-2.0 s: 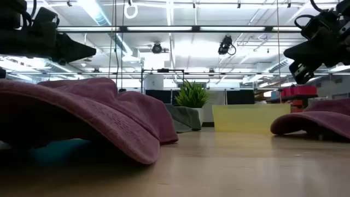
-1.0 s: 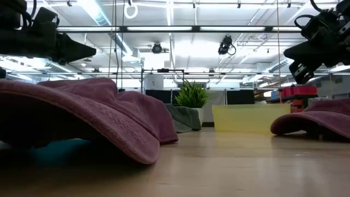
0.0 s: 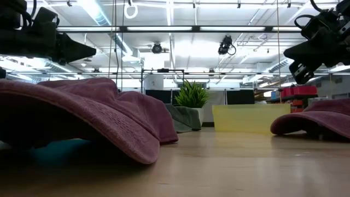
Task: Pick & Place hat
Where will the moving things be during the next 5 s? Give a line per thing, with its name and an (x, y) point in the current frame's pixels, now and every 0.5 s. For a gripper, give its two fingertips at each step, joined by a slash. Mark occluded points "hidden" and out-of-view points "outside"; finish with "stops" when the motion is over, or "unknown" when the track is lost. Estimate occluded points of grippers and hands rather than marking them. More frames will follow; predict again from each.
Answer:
robot's left gripper: (95, 52)/(96, 51) (95, 52)/(96, 51) (95, 52)/(96, 51) (95, 52)/(96, 51) (95, 52)/(96, 51) (95, 53)/(96, 51) (92, 26)/(90, 22) outside (136, 45)/(137, 43) (162, 98)/(164, 100) (161, 117)/(162, 119)
robot's right gripper: (285, 54)/(285, 54) (285, 54)/(285, 54) (285, 54)/(285, 54) (285, 54)/(285, 54) (285, 54)/(285, 54) (285, 54)/(285, 54) (285, 54)/(285, 54) (277, 49)/(277, 50) (279, 55)/(278, 56) (272, 57)/(272, 57) (272, 57)/(272, 57)

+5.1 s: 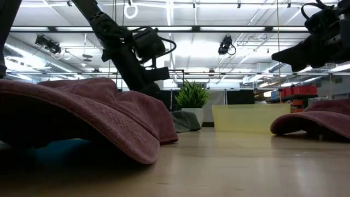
green baseball cap: (174, 121) (160, 93) (145, 65) hidden hidden hidden hidden hidden hidden hidden hidden
robot's left gripper: (160, 118)/(162, 119) (167, 93)/(168, 93) (153, 63)/(153, 63) (91, 37)/(91, 37) (62, 72)/(62, 72) (72, 114)/(72, 114) (70, 89)/(70, 89) outside outside outside outside
robot's right gripper: (272, 57)/(272, 57) (272, 57)/(272, 57) (272, 57)/(272, 57) (272, 57)/(272, 57) (272, 57)/(272, 57) (272, 57)/(272, 57) (272, 57)/(272, 57) (272, 61)/(272, 61) (271, 66)/(271, 66) (268, 47)/(268, 47) (268, 46)/(268, 46)

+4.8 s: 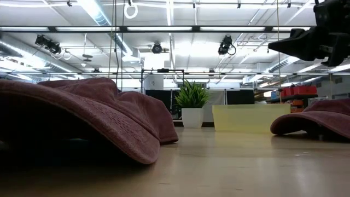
green baseball cap: hidden (42, 52) hidden (43, 95) stops
robot's left gripper: outside (53, 43)/(53, 43) (62, 100)/(62, 100) (63, 95)/(63, 95) (74, 41)/(74, 40) (107, 36)/(110, 39) (105, 39)/(109, 44) stops
robot's right gripper: (268, 47)/(268, 46) (268, 46)/(268, 46) (268, 49)/(268, 49) (268, 39)/(268, 39) (275, 22)/(272, 24) outside outside outside outside outside outside

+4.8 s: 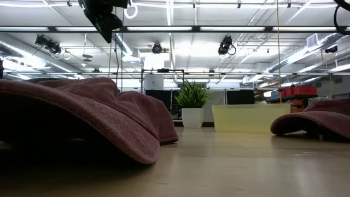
green baseball cap: hidden hidden hidden hidden hidden hidden (192, 70) (203, 73) (198, 82) (154, 89) (93, 93)
robot's left gripper: (106, 38)/(110, 43) (106, 38)/(110, 43) (106, 38)/(110, 43) (106, 38)/(110, 43) (114, 35)/(118, 39) (165, 8)/(164, 2) (200, 25)/(197, 23) (196, 56)/(195, 55) (186, 69)/(186, 69) (131, 46)/(131, 46) (47, 53)/(47, 53)
robot's right gripper: outside outside outside outside (277, 46)/(277, 46) (211, 52)/(211, 52) (203, 56)/(202, 56) (204, 57)/(204, 57) (202, 56)/(202, 56) (206, 64)/(203, 63) (209, 65)/(205, 65)

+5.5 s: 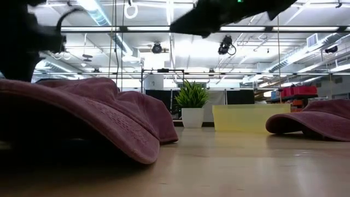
green baseball cap: (33, 97) (35, 91) (36, 88) hidden hidden hidden hidden hidden hidden hidden hidden
maroon baseball cap: (316, 120) (316, 120) (316, 120) (316, 120) (316, 120) (317, 123) (314, 120) (287, 87) (259, 54) (255, 68) (257, 93)
robot's left gripper: (24, 95)/(23, 95) (36, 92)/(28, 94) (74, 28)/(70, 24) (66, 109)/(66, 110) (90, 32)/(89, 30) (111, 34)/(111, 33) (124, 41)/(124, 41) (135, 44)/(135, 44) (135, 44)/(135, 45) (134, 45)/(135, 45) (136, 43)/(138, 43)
robot's right gripper: (171, 28)/(171, 30) (147, 68)/(147, 68) (161, 34)/(161, 34) outside (218, 15)/(218, 15) (282, 81)/(286, 83) (317, 128)/(328, 129) (318, 127)/(318, 127) (259, 36)/(259, 36) (253, 54)/(253, 54) (252, 96)/(252, 95)

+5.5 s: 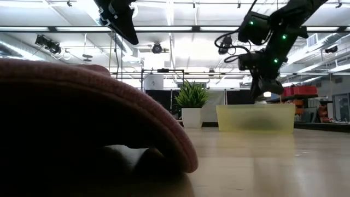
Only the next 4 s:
maroon baseball cap: (89, 113) (89, 113) (89, 113) (89, 113) (91, 111) (143, 96) (196, 81) (193, 85) (191, 90)
robot's left gripper: (136, 43)/(138, 43) (132, 37)/(132, 33) (117, 26)/(116, 20) (123, 78)/(121, 68) (125, 114)/(127, 97) (164, 72)/(164, 71) (192, 29)/(192, 28) (195, 42)/(195, 41) (193, 51)/(193, 47)
robot's right gripper: (252, 97)/(251, 94) (221, 58)/(219, 60) (198, 31)/(191, 36) (208, 49)/(202, 53) (213, 55)/(206, 59) (216, 27)/(205, 38) (206, 18)/(195, 26) (202, 43)/(199, 48) (207, 58)/(207, 58)

